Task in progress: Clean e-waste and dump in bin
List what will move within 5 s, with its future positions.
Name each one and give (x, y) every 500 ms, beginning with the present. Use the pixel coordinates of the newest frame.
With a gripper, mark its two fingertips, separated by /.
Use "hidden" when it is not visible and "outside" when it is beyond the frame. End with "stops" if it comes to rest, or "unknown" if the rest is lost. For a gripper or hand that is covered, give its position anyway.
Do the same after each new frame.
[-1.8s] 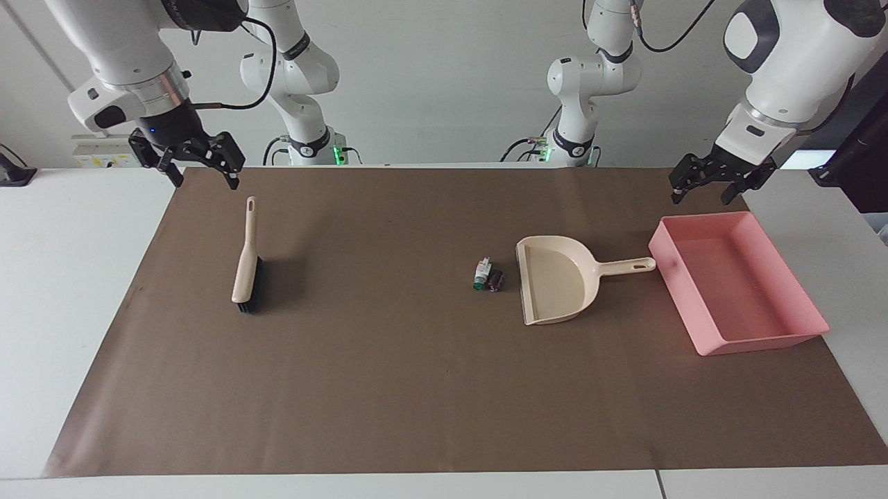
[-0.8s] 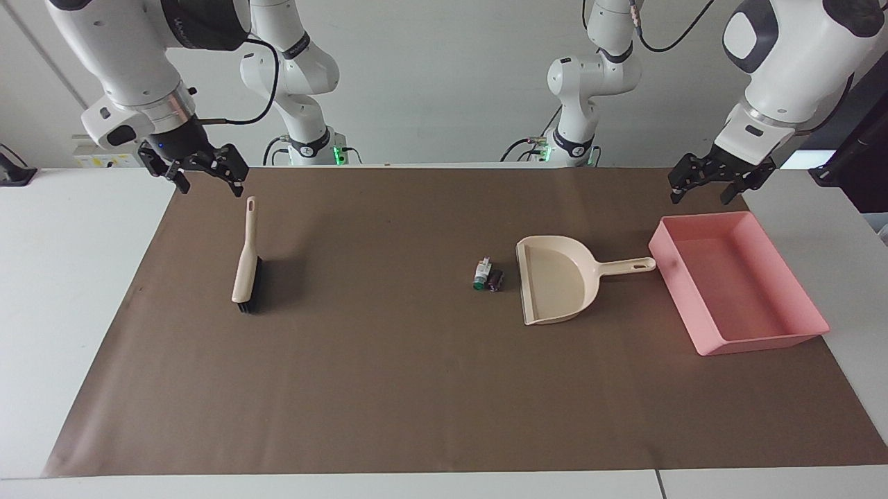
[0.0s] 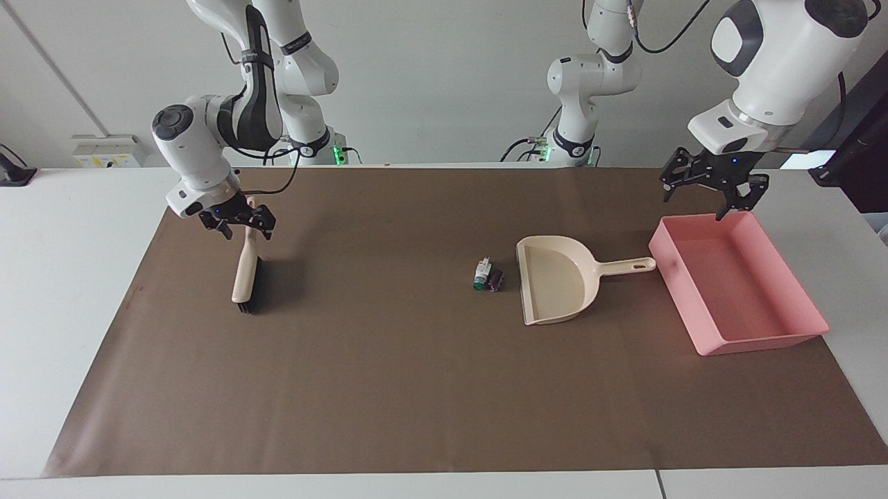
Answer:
beige hand brush: (248, 262) (248, 262) (248, 262) (255, 260) (301, 264) (368, 269) (430, 273) (461, 265) (485, 256) (524, 247) (496, 233)
green and white push-button switch: (481, 273) (481, 273) (481, 273) (481, 273) (481, 273) (481, 273) (481, 273) (482, 273) (501, 269) (553, 262) (551, 261)
small black electronic component: (495, 280) (495, 280) (495, 280) (495, 280) (495, 280) (495, 280) (495, 280) (496, 280) (511, 281) (566, 292) (569, 293)
robot's left gripper: (671, 198)/(720, 215) (655, 221)/(684, 253) (627, 244)/(642, 275) (622, 252)/(633, 282) (614, 255)/(623, 283) (616, 265)/(619, 277) (629, 256)/(634, 267) (621, 264)/(623, 275) (616, 268)/(618, 280) (615, 268)/(617, 279) (608, 272)/(611, 283)
robot's right gripper: (231, 238)/(268, 238) (234, 239)/(268, 239) (249, 240)/(260, 240) (249, 234)/(259, 234) (288, 240)/(299, 239) (366, 243)/(377, 243) (430, 250)/(440, 251) (457, 240)/(467, 241) (475, 237)/(485, 236) (520, 223)/(529, 220) (521, 212)/(530, 210)

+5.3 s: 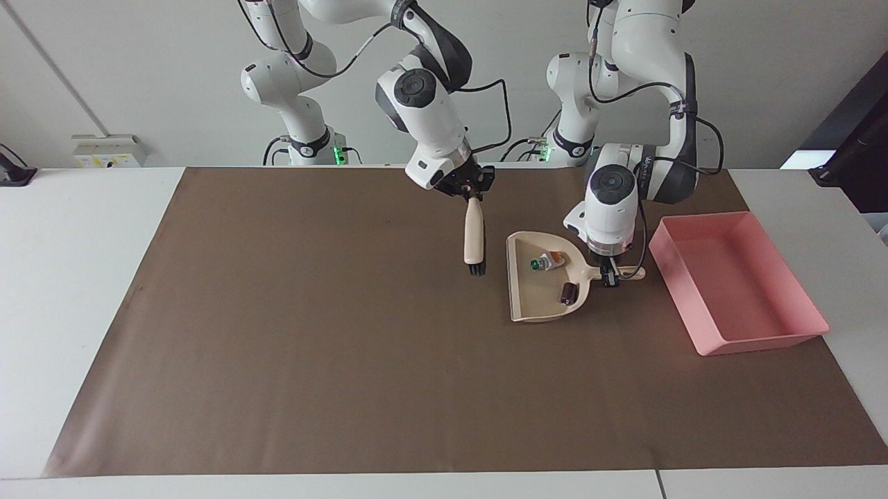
beige hand brush: (475, 223) (340, 236) (256, 256) (241, 268) stops
beige dustpan: (555, 274) (603, 257) (685, 245) (756, 248) (785, 258) (790, 256) (798, 248) (779, 242) (690, 250) (592, 267) (552, 276)
green and white push-button switch: (548, 261) (594, 242) (671, 229) (741, 233) (769, 243) (737, 251) (706, 266) (705, 276) hidden (705, 276) (705, 276)
small black electronic component: (569, 294) (620, 277) (706, 264) (780, 263) (771, 268) (710, 269) (692, 270) (691, 272) hidden (691, 272) (691, 272)
robot's left gripper: (606, 272)/(608, 283) (655, 248)/(659, 260) (738, 234)/(745, 246) (836, 227)/(846, 238) (859, 229)/(869, 240) (862, 221)/(872, 233) (882, 201)/outside (874, 193)/(884, 206) (756, 234)/(760, 247) (635, 259)/(638, 271) (603, 266)/(605, 277)
robot's right gripper: (472, 200)/(482, 199) (333, 204)/(344, 205) (246, 231)/(256, 231) (244, 246)/(254, 246) (243, 247)/(253, 247) (243, 246)/(255, 245) (225, 243)/(261, 240) (191, 228)/(236, 230) (152, 169)/(202, 177) (162, 180)/(212, 187) (157, 178)/(206, 186)

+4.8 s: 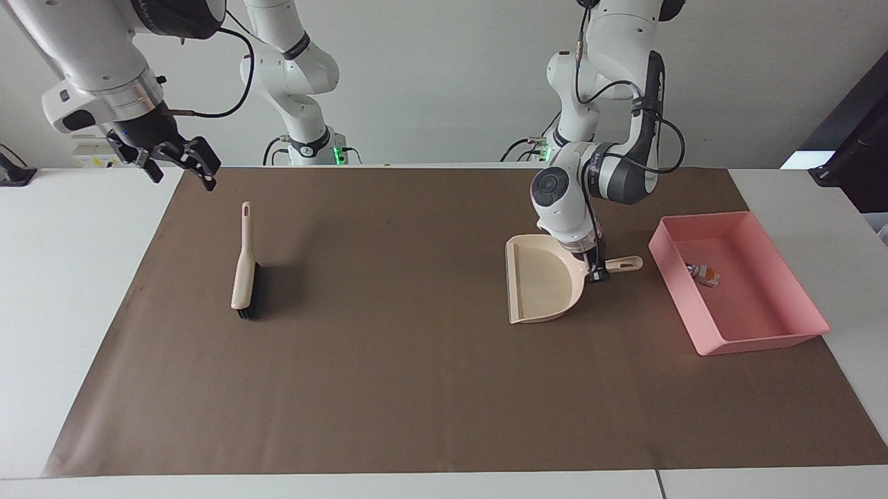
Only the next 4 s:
robot's left gripper: (604, 265)/(607, 277) (602, 265)/(605, 278) (615, 244)/(626, 268) (644, 232)/(683, 249) (669, 233)/(713, 234) (709, 203)/(755, 202) (703, 202)/(748, 198) (700, 197)/(744, 193) unknown

